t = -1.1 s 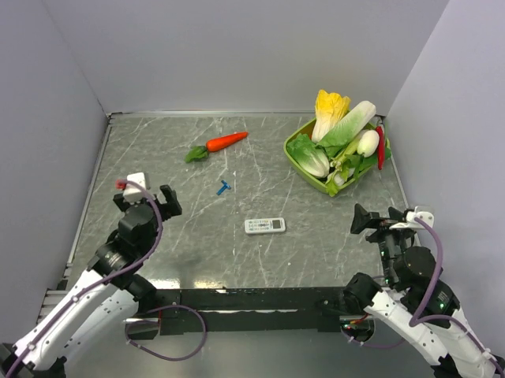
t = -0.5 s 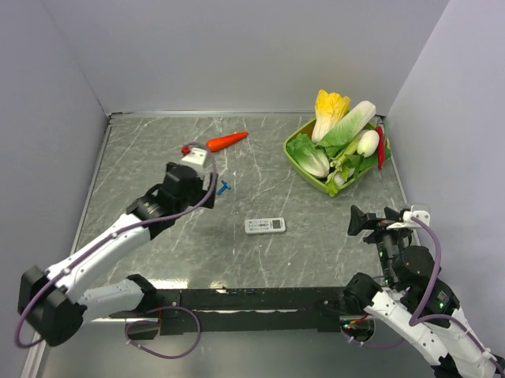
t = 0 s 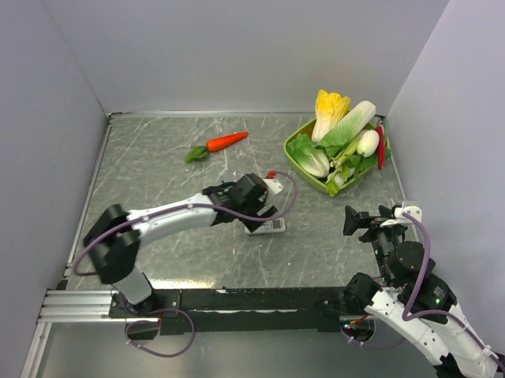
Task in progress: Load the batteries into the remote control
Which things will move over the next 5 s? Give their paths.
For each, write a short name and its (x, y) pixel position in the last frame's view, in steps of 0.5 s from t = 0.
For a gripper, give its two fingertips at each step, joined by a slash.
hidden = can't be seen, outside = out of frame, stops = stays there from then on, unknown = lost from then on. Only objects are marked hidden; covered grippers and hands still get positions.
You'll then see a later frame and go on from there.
white remote control: (265, 226) (263, 226) (261, 225) (258, 222) (251, 204) (245, 189) (245, 192) (250, 199) (254, 202) (260, 204) (271, 197)
robot's left gripper: (239, 199)/(256, 220) (260, 210)/(271, 234) (262, 221)/(268, 236) (252, 210)/(260, 220) (241, 192)/(247, 198) (247, 187)/(249, 194) (248, 188)/(248, 195) (254, 197)/(254, 205) (257, 200)/(257, 207) (249, 185)/(263, 203) (253, 189)/(275, 208)
robot's right gripper: (347, 205)/(378, 204) (349, 205)/(380, 206) (347, 205)/(379, 205) (320, 208)/(350, 201) (276, 215)/(297, 200) (259, 215)/(274, 199) (259, 207)/(273, 194) (249, 192)/(261, 184) (248, 188)/(254, 185) (267, 177)/(274, 182) (281, 175)/(285, 187)

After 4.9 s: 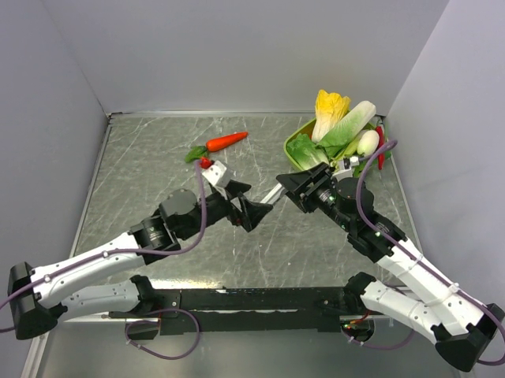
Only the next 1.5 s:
white remote control: (270, 198) (274, 195) (274, 194) (255, 174)
robot's left gripper: (250, 186)/(272, 204) (259, 190)/(276, 203) (271, 201)/(276, 206) (248, 182)/(253, 185)
robot's right gripper: (278, 176)/(284, 187) (283, 176)/(286, 189) (284, 181)/(286, 194) (280, 190)/(302, 182)

